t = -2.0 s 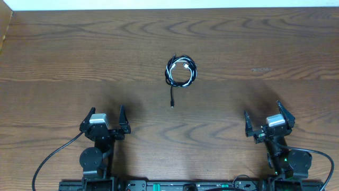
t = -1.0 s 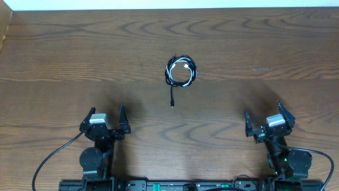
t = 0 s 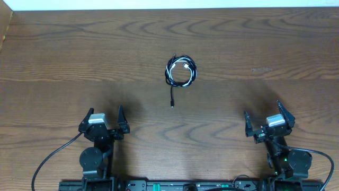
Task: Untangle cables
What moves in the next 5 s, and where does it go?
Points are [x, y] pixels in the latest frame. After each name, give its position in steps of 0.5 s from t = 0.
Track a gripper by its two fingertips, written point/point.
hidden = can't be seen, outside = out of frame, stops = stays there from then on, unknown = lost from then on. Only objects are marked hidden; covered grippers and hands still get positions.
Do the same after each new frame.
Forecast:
black cable: [180, 73] [180, 73] [180, 73] [180, 73] [180, 73] [180, 73] [180, 73] [180, 73] [181, 76] [189, 71] [197, 64]
white cable: [181, 71] [181, 71] [181, 71] [181, 71] [181, 71] [181, 71] [181, 71] [180, 71] [182, 74] [190, 70] [198, 63]
robot's left gripper: [94, 110]/[121, 107] [95, 110]/[121, 107] [100, 105]/[127, 105] [119, 80]/[144, 84] [148, 58]/[172, 63] [158, 57]/[179, 60] [162, 60]/[178, 63] [161, 64]/[171, 66] [166, 68]/[166, 68] [181, 55]/[182, 55] [185, 54]/[186, 54]
robot's right gripper: [245, 111]/[275, 102] [242, 112]/[271, 102] [240, 113]/[268, 103] [240, 106]/[265, 96] [239, 83]/[261, 80] [238, 72]/[258, 71] [237, 76]/[255, 77] [237, 78]/[255, 79] [237, 77]/[255, 79] [238, 76]/[255, 77] [231, 76]/[242, 77]

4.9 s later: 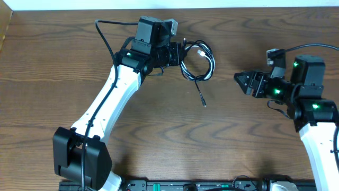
black cable: [197, 63] [199, 72] [200, 73] [201, 74] [205, 77] [212, 80] [218, 81] stops
white cable: [198, 61] [200, 70] [201, 71] [201, 73] [206, 76] [214, 79] [217, 81] stops
robot's left gripper: [184, 53]/[185, 53] [187, 62]/[188, 61] [193, 65]/[194, 65] [192, 65]/[193, 65] [193, 60]/[194, 60] [206, 64]/[207, 65] [210, 68]/[211, 68] [205, 72]/[210, 73] [195, 73]/[203, 73] [198, 53]/[206, 54] [208, 59]/[217, 61]
robot's right gripper: [234, 76]/[247, 77] [215, 73]/[223, 73] [212, 76]/[214, 77] [219, 82]/[219, 82] [227, 95]/[227, 95] [234, 70]/[246, 71] [224, 75]/[236, 75] [228, 76]/[228, 76] stops

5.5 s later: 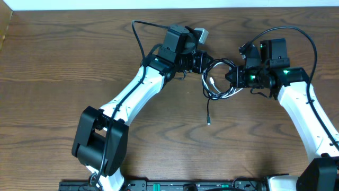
black cable: [218, 81] [217, 76] [215, 75] [214, 73] [213, 73] [211, 74] [210, 75] [208, 74] [194, 64] [190, 62] [191, 63]
white cable: [219, 82] [220, 74] [219, 74] [219, 73] [217, 73] [215, 75] [213, 75] [212, 76] [193, 69] [188, 66] [190, 65]
robot's left gripper: [211, 60]/[212, 60] [219, 68]/[220, 68] [207, 78]/[210, 78] [196, 65]/[210, 68] [181, 65]/[197, 66] [193, 64]/[208, 67] [196, 67]/[204, 69] [196, 66]/[196, 67] [184, 60]/[185, 60] stops
robot's right gripper: [228, 76]/[229, 76] [227, 66]/[228, 67] [223, 67]/[224, 67] [224, 67]/[225, 67] [219, 68]/[220, 69] [219, 69]/[219, 69] [216, 70]/[217, 70] [223, 73]/[227, 74] [217, 71]/[227, 72] [189, 83]/[197, 83] [183, 84]/[183, 84]

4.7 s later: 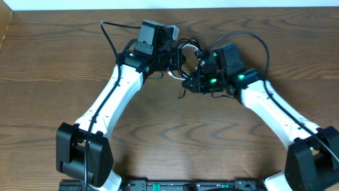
black cable: [190, 62] [192, 63] [194, 63] [196, 68] [197, 70] [194, 64] [190, 56] [193, 53] [196, 55] [199, 58] [201, 59]
white cable: [188, 65] [192, 65] [195, 66] [194, 70] [193, 71] [194, 66] [187, 57] [187, 57] [190, 59] [194, 61] [196, 62]
robot's left gripper: [183, 59]/[184, 59] [182, 58]/[183, 58] [183, 62]/[184, 62] [191, 66]/[191, 66] [198, 66]/[198, 66] [188, 60]/[188, 60] [181, 44]/[181, 44] [183, 44]/[184, 44] [189, 48]/[190, 48] [197, 56]/[198, 56] [205, 63]/[205, 63]
robot's right gripper: [183, 84]/[190, 84] [186, 83]/[186, 83] [207, 62]/[207, 62] [201, 64]/[201, 64] [187, 62]/[196, 64] [215, 55]/[222, 58] [203, 74]/[207, 74] [205, 75]/[209, 74] [209, 62]/[209, 62] [205, 50]/[205, 50] [197, 49]/[197, 49]

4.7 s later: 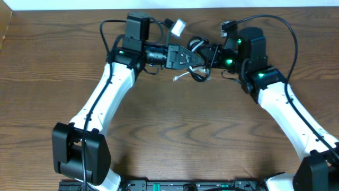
black cable: [200, 59] [202, 59] [197, 58] [194, 61] [195, 65] [196, 60] [208, 56] [190, 71] [193, 85] [198, 89] [201, 91]
white cable: [195, 63] [197, 61] [194, 59] [192, 61] [192, 65] [193, 62] [197, 62] [181, 72] [185, 82] [191, 87] [194, 87]
robot's left gripper: [202, 61]/[203, 61] [201, 59]/[201, 59] [189, 52]/[190, 52] [189, 53]/[189, 53] [189, 54]/[189, 53] [189, 54]/[189, 53] [188, 61]/[188, 61] [180, 70]/[181, 70] [184, 81]/[184, 81] [191, 86]/[192, 87] [196, 84]/[196, 84]
robot's right gripper: [198, 49]/[198, 49] [193, 50]/[201, 54] [209, 47]/[215, 50] [216, 64]/[225, 65] [204, 66]/[213, 63] [202, 57]/[205, 56] [229, 37]/[229, 37] [217, 57]/[217, 57] [202, 68]/[211, 64] [198, 76]/[205, 65] [200, 72]/[202, 69]

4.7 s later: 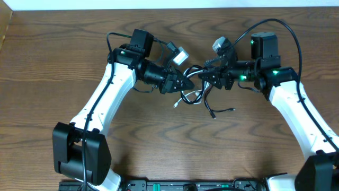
black cable: [200, 90] [201, 91] [203, 93] [208, 91] [216, 86] [216, 86] [215, 85] [215, 85] [218, 90] [218, 91] [209, 77]
white cable: [193, 89] [194, 86] [195, 84] [199, 83] [206, 76] [206, 76] [206, 76] [207, 76] [209, 82] [208, 83] [194, 74]
robot's left gripper: [194, 86]/[194, 87] [194, 79]/[196, 83] [170, 60]/[176, 65] [177, 63]/[185, 69] [178, 56]/[188, 59] [191, 43]/[203, 49] [197, 48]/[207, 55] [194, 53]/[203, 59] [196, 65]/[203, 70] [204, 71]/[204, 71] [196, 57]/[197, 57]
robot's right gripper: [199, 75]/[204, 66] [201, 71]/[203, 69] [202, 74]/[204, 72] [201, 76]/[203, 74] [221, 69]/[229, 67] [221, 73]/[230, 72] [222, 78]/[231, 77] [222, 79]/[231, 78] [223, 79]/[232, 78] [223, 80]/[232, 79] [219, 73]/[227, 72]

